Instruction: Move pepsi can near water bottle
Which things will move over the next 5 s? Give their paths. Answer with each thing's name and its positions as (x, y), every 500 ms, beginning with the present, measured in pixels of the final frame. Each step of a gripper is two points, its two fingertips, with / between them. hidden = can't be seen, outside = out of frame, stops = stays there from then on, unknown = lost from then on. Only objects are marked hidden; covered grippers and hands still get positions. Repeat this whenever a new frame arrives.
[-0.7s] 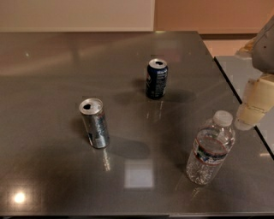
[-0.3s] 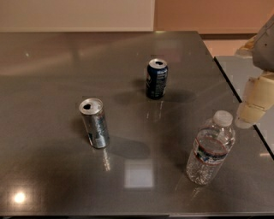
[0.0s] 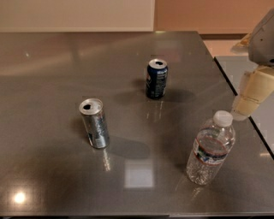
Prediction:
blue pepsi can: (157, 79) (157, 79) (157, 79) (157, 79) (157, 79) (157, 79) (157, 79) (159, 78) (160, 78) (173, 78) (187, 82)
robot gripper: (232, 50)/(236, 118) (220, 47)/(223, 109) (206, 48)/(206, 102) (191, 49)/(188, 96) (179, 51)/(174, 93) (168, 51)/(163, 91) (163, 55)/(158, 88) (159, 59)/(156, 84) (156, 63)/(154, 80) (169, 62)/(168, 81) (181, 65)/(185, 86)

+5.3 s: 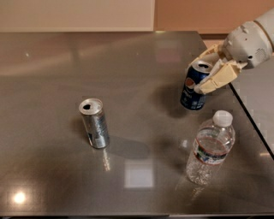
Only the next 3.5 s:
blue pepsi can: (197, 85) (204, 95) (207, 103) (208, 109) (207, 112) (207, 115) (207, 116) (206, 118)
robot gripper: (188, 68)/(197, 89) (194, 78)/(205, 100) (196, 87)/(209, 109) (197, 93)/(212, 115) (196, 96)/(214, 118) (196, 99)/(217, 121) (194, 94)/(223, 128) (192, 85)/(232, 138)

